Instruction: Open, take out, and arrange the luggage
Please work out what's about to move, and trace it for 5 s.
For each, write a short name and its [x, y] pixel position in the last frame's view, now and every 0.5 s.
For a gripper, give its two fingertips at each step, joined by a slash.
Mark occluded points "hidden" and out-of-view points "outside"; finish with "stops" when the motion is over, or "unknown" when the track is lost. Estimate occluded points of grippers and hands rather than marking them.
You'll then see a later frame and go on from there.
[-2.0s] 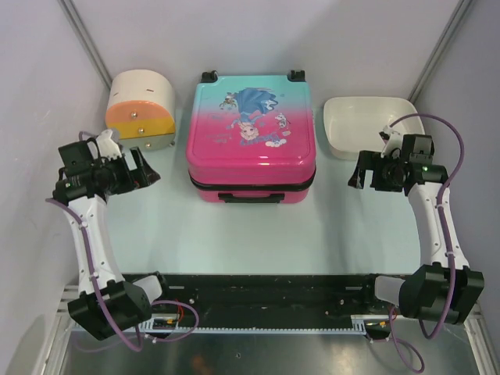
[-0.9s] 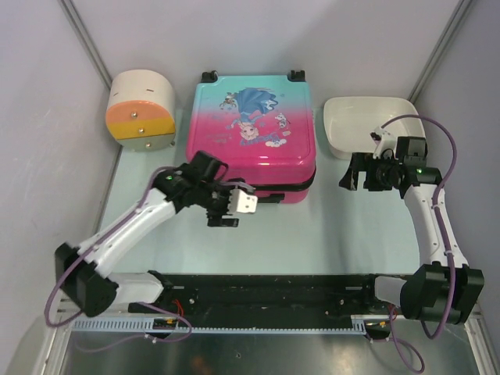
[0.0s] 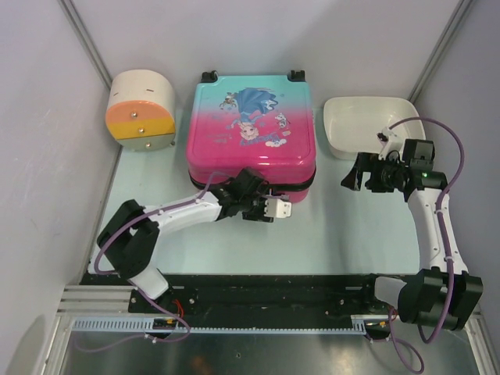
pink and teal suitcase: [251, 138] [251, 138] [247, 163] [246, 177] [245, 182] [233, 180] [212, 176] stops
robot's left gripper: [263, 196]/[261, 212] [263, 203]/[263, 204] [247, 226]/[247, 226] [235, 247]/[221, 271] [228, 219]/[225, 254] [164, 137]/[191, 143] [168, 137]/[193, 137] [166, 131]/[192, 136] [168, 136]/[193, 141] [169, 138]/[194, 143] [171, 140]/[195, 145]
robot's right gripper: [342, 183]/[365, 184] [342, 184]/[365, 186] [342, 185]/[364, 188] [339, 189]/[360, 189] [317, 215]/[332, 203] [274, 243]/[281, 221] [232, 240]/[238, 213] [295, 200]/[310, 185] [292, 205]/[300, 196] [281, 204]/[287, 195] [283, 200]/[287, 194]

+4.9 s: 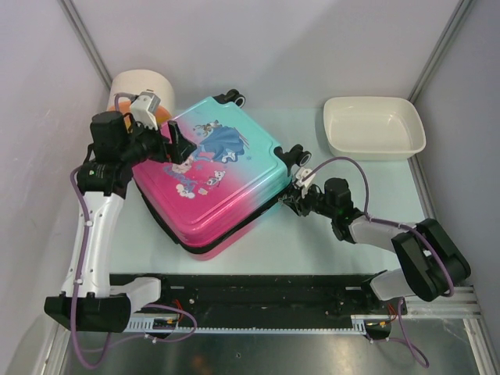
robot's left gripper: [170, 139]/[195, 144] [173, 146]/[197, 151] [173, 147]/[197, 152] [175, 149]/[199, 154] [174, 152]/[197, 156] [172, 153]/[196, 155] [173, 154]/[197, 156] [181, 155]/[203, 159] [254, 122]/[270, 142] [286, 121]/[304, 140] [292, 133]/[309, 151]
robot's right gripper: [283, 201]/[287, 194] [284, 198]/[286, 196] [282, 201]/[284, 198] [281, 200]/[282, 198] [290, 196]/[291, 194] [296, 189]/[297, 187] [300, 173]/[301, 172] [298, 174]/[299, 173] stops

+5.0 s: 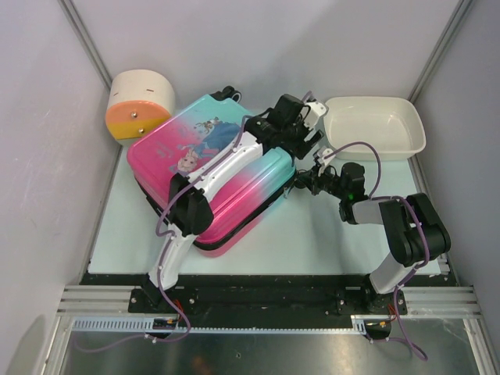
pink and teal suitcase: [212, 173] [209, 174] [201, 178] [197, 179] [189, 181] [185, 182] [182, 182] [180, 181] stops
robot's left gripper: [292, 133]/[309, 150] [298, 143]/[306, 153] [290, 164]/[295, 175] [286, 171]/[291, 183] [277, 186]/[279, 199] [272, 195]/[273, 208] [269, 197]/[270, 210] [268, 197]/[268, 211] [267, 199]/[267, 213] stops
robot's right gripper: [297, 174]/[297, 174] [295, 176]/[295, 176] [288, 186]/[288, 186] [286, 185]/[290, 177] [278, 208]/[280, 193] [262, 222]/[263, 208] [255, 225]/[255, 219] [257, 213]/[258, 209] [254, 224]/[255, 212] [249, 227]/[249, 218] [251, 218]/[251, 218]

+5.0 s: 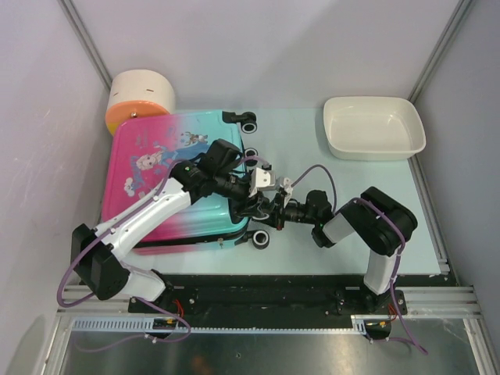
pink and teal suitcase: [177, 182] [177, 182] [177, 182] [179, 182] [180, 181] [201, 178] [223, 173] stops
robot's left gripper: [264, 202]/[264, 215] [265, 203]/[264, 217] [248, 184]/[254, 209] [110, 123]/[138, 119] [118, 144]/[141, 136] [176, 115]/[196, 118] [204, 132]/[222, 142] [205, 142]/[222, 152] [265, 178]/[270, 207] [286, 222]/[282, 249] [271, 236]/[266, 253]
robot's right gripper: [252, 216]/[252, 216] [252, 191]/[252, 191] [252, 181]/[252, 181] [250, 181]/[250, 181] [252, 182]/[252, 182] [276, 196]/[276, 196] [276, 202]/[276, 202] [275, 202]/[276, 202] [276, 202]/[276, 202] [281, 195]/[281, 195] [295, 175]/[295, 175]

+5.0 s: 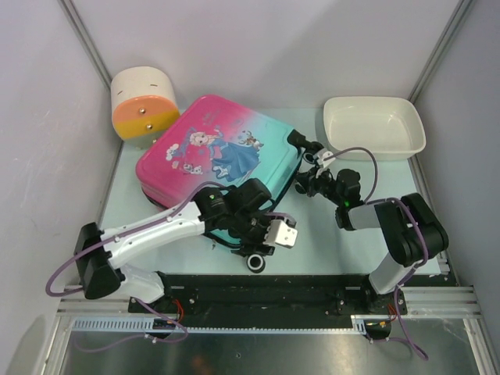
pink and teal suitcase: [220, 173] [215, 172] [212, 171] [212, 170] [212, 170] [212, 170] [212, 170] [212, 170] [212, 170] [217, 169] [237, 167]
robot's left gripper: [270, 236]/[264, 254] [259, 237]/[253, 255] [257, 234]/[251, 251] [257, 235]/[250, 252] [257, 237]/[249, 253] [255, 232]/[245, 260] [223, 129]/[240, 156] [145, 183]/[173, 183] [138, 214]/[161, 199] [145, 205]/[163, 191] [156, 162]/[176, 155]
robot's right gripper: [296, 174]/[296, 174] [297, 167]/[297, 167] [293, 157]/[293, 157] [288, 147]/[288, 147] [272, 140]/[273, 139] [289, 142]/[298, 128] [330, 127]/[347, 113] [299, 140]/[313, 118] [291, 157]/[299, 137] [296, 160]/[302, 148] [306, 202]/[320, 189]

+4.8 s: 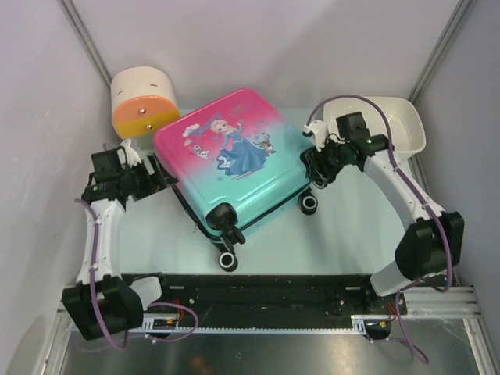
pink and teal suitcase: [234, 167] [240, 166] [245, 166] [233, 170] [224, 173] stops
robot's left gripper: [157, 189]/[176, 180] [159, 142]/[182, 140] [169, 165]/[193, 172] [177, 172]/[200, 180] [188, 160]/[210, 171] [187, 159]/[209, 173] [183, 166]/[206, 181] [183, 173]/[206, 188] [178, 172]/[201, 185] [204, 184]/[222, 203] [203, 189]/[221, 208]
robot's right gripper: [310, 179]/[318, 169] [308, 196]/[323, 181] [327, 173]/[335, 166] [298, 219]/[302, 208] [266, 245]/[267, 223] [292, 235]/[299, 217] [279, 233]/[289, 216] [281, 216]/[283, 214] [296, 206]/[296, 206] [291, 201]/[291, 201] [284, 203]/[284, 202]

